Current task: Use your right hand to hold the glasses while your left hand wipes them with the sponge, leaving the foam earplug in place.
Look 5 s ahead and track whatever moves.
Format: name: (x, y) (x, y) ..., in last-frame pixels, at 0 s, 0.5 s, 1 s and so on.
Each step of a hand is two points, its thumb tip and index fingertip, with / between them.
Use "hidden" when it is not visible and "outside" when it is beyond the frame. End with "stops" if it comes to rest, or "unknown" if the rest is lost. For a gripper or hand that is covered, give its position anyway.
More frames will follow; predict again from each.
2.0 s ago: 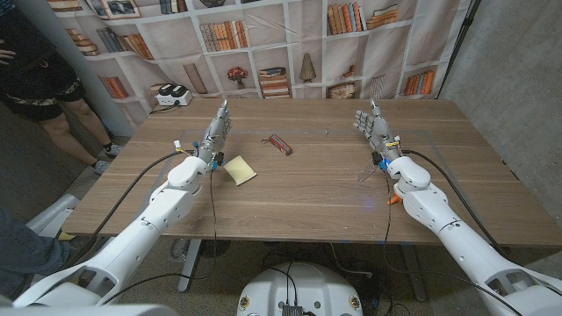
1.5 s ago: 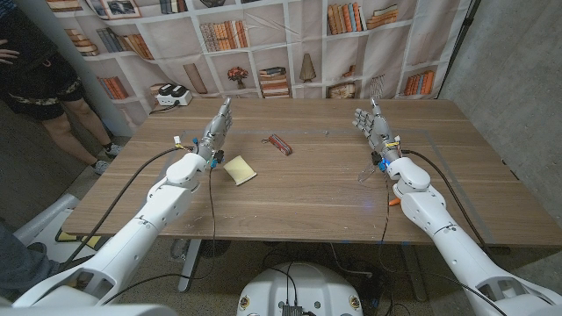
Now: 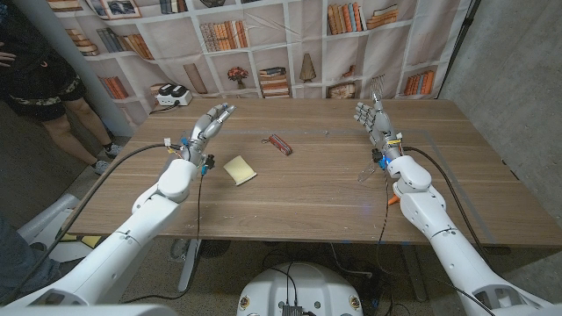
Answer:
left robot hand: (234, 107)/(227, 104) (235, 111)/(225, 103) (237, 115)/(224, 103) (238, 120)/(222, 105) (238, 124)/(222, 106) (239, 128)/(223, 107) (240, 132)/(224, 111) (239, 137)/(226, 112) (238, 143)/(227, 118) (238, 147)/(229, 124) (237, 154)/(231, 131)

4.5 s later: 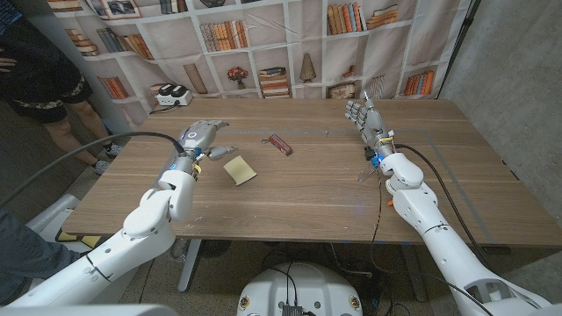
left robot hand: (238, 147)/(229, 124) (237, 154)/(231, 131) (237, 161)/(232, 138) (236, 168)/(234, 145) (234, 169)/(234, 148) (234, 170)/(235, 152) (236, 173)/(239, 155) (240, 175)/(242, 159) (241, 176)/(244, 161) stops

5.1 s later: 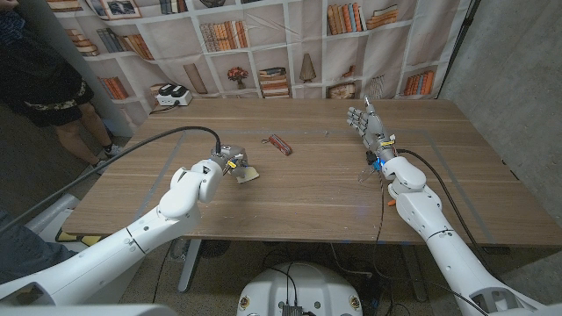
pale yellow sponge: (243, 170) (243, 170) (243, 164) (247, 158) (250, 154) (257, 153) (264, 151) (268, 147) (268, 147) (270, 147) (273, 146)
left robot hand: (243, 176)/(247, 164) (242, 174)/(245, 163) (241, 168)/(246, 157) (245, 160)/(249, 150) (249, 155)/(252, 145) (255, 154)/(258, 144) (261, 152)/(264, 142) (264, 149)/(268, 138) (265, 148)/(269, 138) (267, 148)/(271, 137) (270, 147)/(274, 137)
right robot hand: (366, 97)/(350, 108) (367, 97)/(351, 107) (370, 96)/(353, 106) (375, 96)/(359, 105) (380, 95)/(367, 102) (385, 95)/(374, 98) (384, 98)/(381, 94) (379, 105)/(380, 93) (377, 111)/(380, 94) (378, 119)/(381, 99) (378, 127)/(379, 107)

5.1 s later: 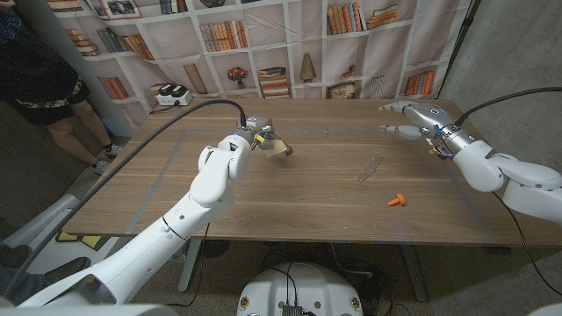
right robot hand: (378, 128)/(378, 109) (382, 137)/(376, 118) (385, 144)/(373, 126) (384, 151)/(370, 133) (381, 157)/(367, 140) (379, 162)/(365, 147) (378, 165)/(364, 152) (378, 169)/(365, 159) (375, 171)/(367, 164) (373, 170)/(367, 166) (372, 166)/(369, 163)

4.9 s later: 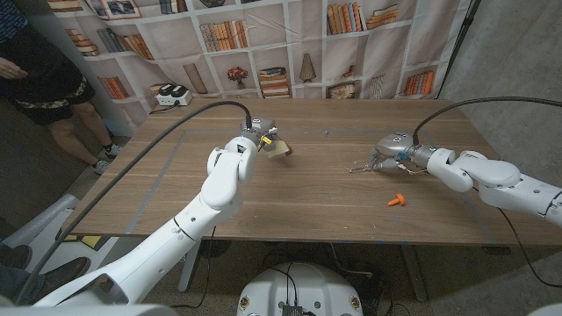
pale yellow sponge: (277, 147) (278, 146) (277, 143) (278, 134) (281, 128) (293, 123) (307, 118) (321, 114) (330, 114) (336, 115) (340, 119)
clear-framed glasses: (365, 168) (364, 162) (363, 154) (361, 144) (360, 139) (358, 135) (356, 131) (354, 127) (353, 123) (354, 120) (356, 118)
left robot hand: (273, 147)/(278, 138) (275, 146)/(278, 136) (273, 143)/(276, 133) (275, 135)/(277, 126) (278, 128)/(280, 118) (290, 123)/(293, 113) (305, 119)/(307, 108) (317, 116)/(320, 105) (325, 115)/(329, 105) (331, 118)/(335, 108) (335, 122)/(340, 112)
right robot hand: (371, 168)/(369, 164) (372, 162)/(369, 158) (372, 155)/(369, 151) (371, 149)/(370, 144) (369, 145)/(370, 138) (367, 142)/(368, 134) (366, 138)/(367, 131) (364, 135)/(365, 127) (361, 132)/(363, 124) (359, 129)/(362, 121) (359, 128)/(363, 119)

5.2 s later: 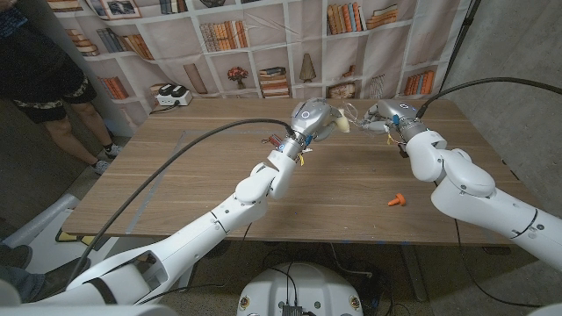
robot's left hand: (335, 120) (337, 118) (338, 115) (338, 116) (340, 115) (340, 111) (338, 121) (343, 111) (344, 117) (342, 121) (343, 112)

